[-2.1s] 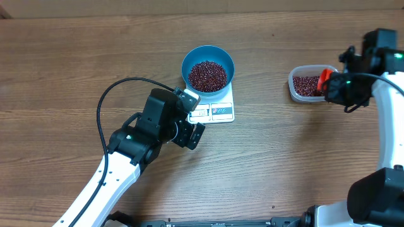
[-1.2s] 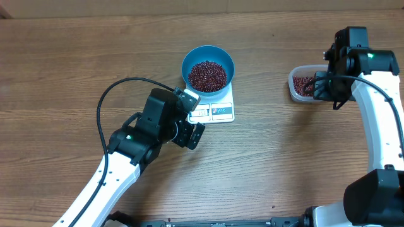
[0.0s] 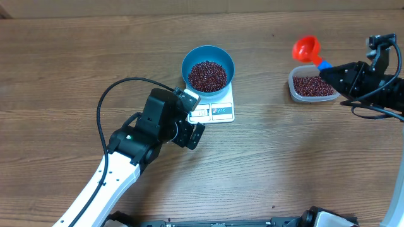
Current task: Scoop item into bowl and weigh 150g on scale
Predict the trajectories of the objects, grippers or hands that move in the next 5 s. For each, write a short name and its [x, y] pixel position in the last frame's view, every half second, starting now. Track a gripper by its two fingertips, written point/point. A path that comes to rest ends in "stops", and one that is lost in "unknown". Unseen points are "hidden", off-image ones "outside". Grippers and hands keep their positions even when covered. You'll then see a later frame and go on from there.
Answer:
red scoop with blue handle: [312, 54] [307, 65] [326, 79] [340, 89] [341, 90] [342, 90] [342, 90] [342, 90] [341, 91] stops
robot's right gripper: [320, 75]/[320, 75] [311, 84]/[311, 84] [338, 97]/[338, 97] [350, 112]/[350, 112] stops

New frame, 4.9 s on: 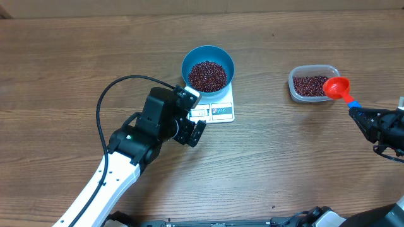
red scoop with blue handle: [341, 92] [343, 89] [338, 81] [322, 87] [318, 92] stops
robot's right gripper: [350, 111]/[350, 111] [358, 106]/[358, 106] [337, 90]/[337, 90] [327, 100]/[327, 100] [323, 99]/[324, 113] [321, 109]/[325, 125] [331, 100]/[343, 122] [336, 99]/[357, 113] [319, 106]/[356, 109] [307, 119]/[341, 128] [316, 98]/[355, 103]

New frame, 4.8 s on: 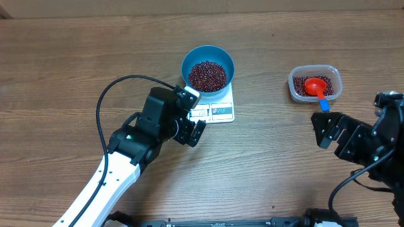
robot's left gripper: [176, 107]/[204, 123] [176, 107]/[204, 123] [176, 107]/[204, 123] [176, 107]/[204, 123] [176, 107]/[204, 123] [174, 109]/[202, 126] [107, 95]/[145, 97] [98, 123]/[134, 121] [104, 134]/[138, 132] stops
robot's right gripper: [315, 117]/[350, 128] [307, 90]/[349, 86] [293, 118]/[330, 112] [286, 128]/[320, 122] stops

